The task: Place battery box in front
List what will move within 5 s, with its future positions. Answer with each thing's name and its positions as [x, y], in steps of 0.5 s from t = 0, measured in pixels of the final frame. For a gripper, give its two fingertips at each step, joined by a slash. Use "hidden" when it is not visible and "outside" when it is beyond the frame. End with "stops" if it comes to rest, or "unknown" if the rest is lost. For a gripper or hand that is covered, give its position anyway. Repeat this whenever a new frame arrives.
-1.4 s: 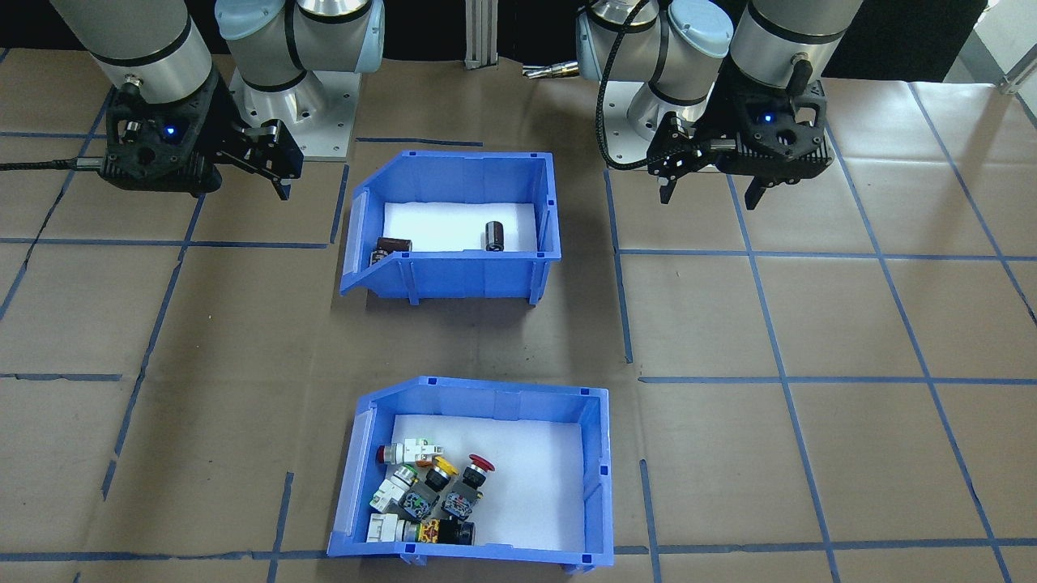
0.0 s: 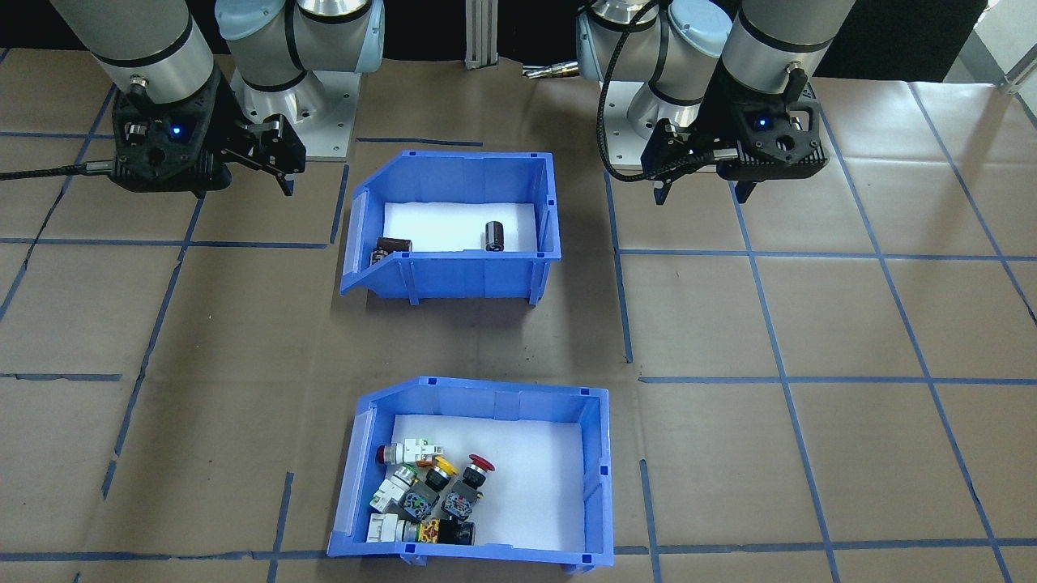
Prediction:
blue bin with dark batteries: [455, 227] [455, 227] [455, 227] [455, 227] [455, 227] [455, 227] [455, 227] [455, 227] [455, 227] [457, 228] [481, 242]
blue bin with push buttons: [475, 471] [475, 471] [475, 471] [475, 471] [475, 471] [475, 471] [475, 471] [471, 474] [466, 478] [452, 483] [332, 483]
robot's left gripper: [737, 198]/[662, 199] [708, 158]/[647, 177] [632, 108]/[597, 138] [579, 79]/[567, 119] [551, 85]/[547, 129] [505, 107]/[502, 150] [491, 128]/[489, 170] [489, 146]/[488, 187] [488, 160]/[488, 199] [485, 170]/[485, 195] [483, 183]/[483, 183]
robot's right gripper: [287, 189]/[206, 192] [282, 216]/[198, 228] [269, 277]/[183, 320] [359, 309]/[301, 378] [482, 329]/[454, 399] [530, 344]/[519, 411] [523, 349]/[517, 412] [515, 389]/[513, 399] [502, 401]/[502, 401] [483, 407]/[483, 407] [399, 406]/[399, 406]

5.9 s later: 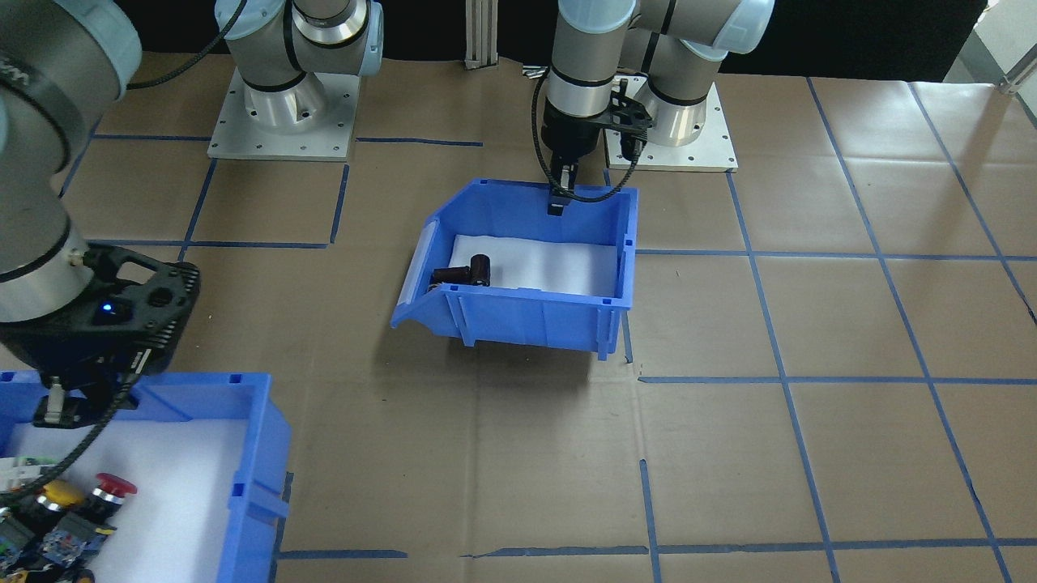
blue bin with dark batteries: [522, 267] [533, 331] [545, 395] [516, 435] [476, 468] [467, 472] stops
blue bin with push buttons: [125, 484] [96, 428] [68, 372] [76, 345] [95, 326] [104, 317] [110, 310] [120, 304] [131, 298] [164, 285] [210, 268]
robot's left gripper: [553, 212]/[553, 212] [606, 248]/[606, 248] [594, 323]/[594, 323] [535, 384]/[535, 384] [499, 397]/[500, 403] [485, 360]/[491, 422] [485, 350]/[489, 406] [526, 306]/[521, 366] [620, 217]/[590, 270] [701, 177]/[643, 200] [738, 183]/[666, 180]
robot's right gripper: [136, 401]/[136, 401] [23, 380]/[23, 380] [32, 305]/[32, 305] [72, 274]/[72, 274] [101, 257]/[101, 257] [112, 252]/[112, 252] [121, 245]/[121, 245] [122, 244]/[122, 244] [136, 235]/[136, 235] [146, 227]/[146, 227] [183, 201]/[183, 201]

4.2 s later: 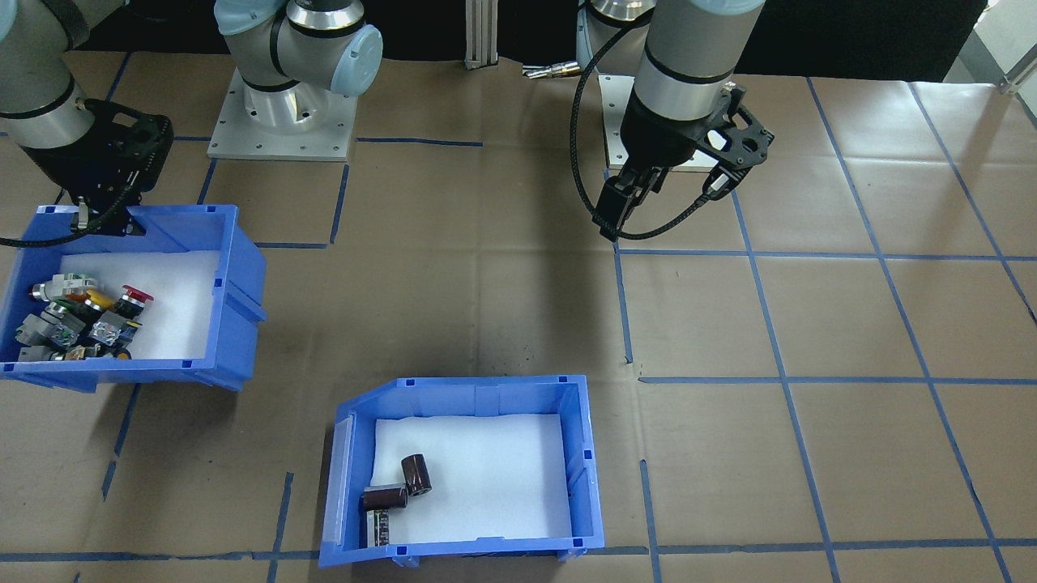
blue bin with push buttons: [134, 296] [181, 279] [227, 262] [274, 248] [320, 246] [367, 245] [402, 246] [423, 250] stops
robot's left gripper: [652, 191]/[611, 236] [725, 178]/[658, 187] [737, 187]/[665, 183] [735, 194]/[663, 189] [738, 203]/[664, 199] [742, 211]/[668, 208] stops
robot's right gripper: [142, 231]/[142, 231] [154, 220]/[154, 220] [208, 197]/[208, 197] [292, 187]/[292, 187] [346, 175]/[346, 175] [397, 184]/[397, 184] [425, 188]/[425, 188] [440, 194]/[440, 194] [444, 172]/[436, 210] [431, 165]/[419, 203] [350, 163]/[304, 196]

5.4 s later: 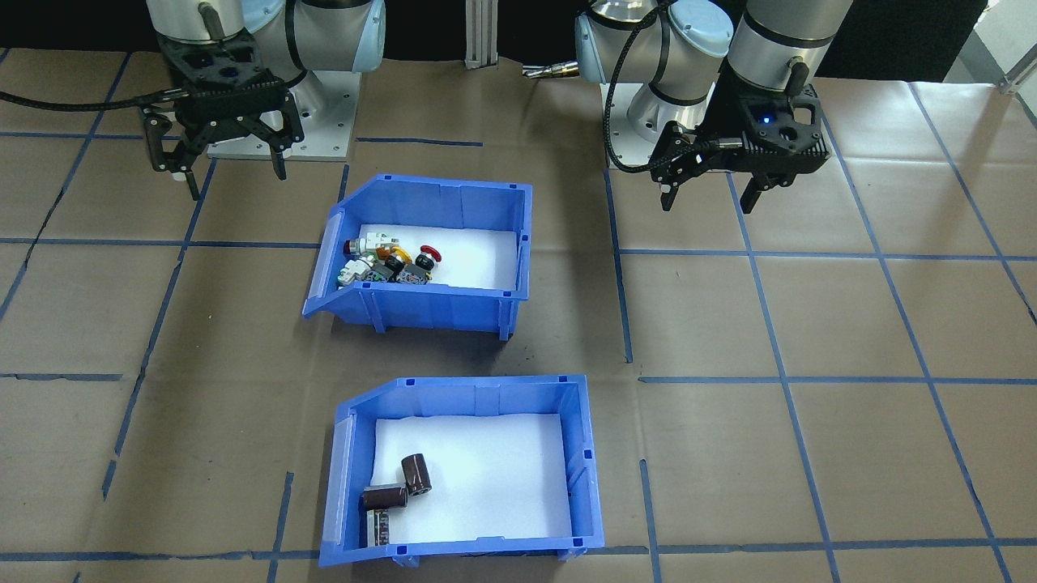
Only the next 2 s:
robot's right gripper: [280, 178]/[201, 196] [262, 197]/[179, 194] [268, 216]/[189, 203] stops

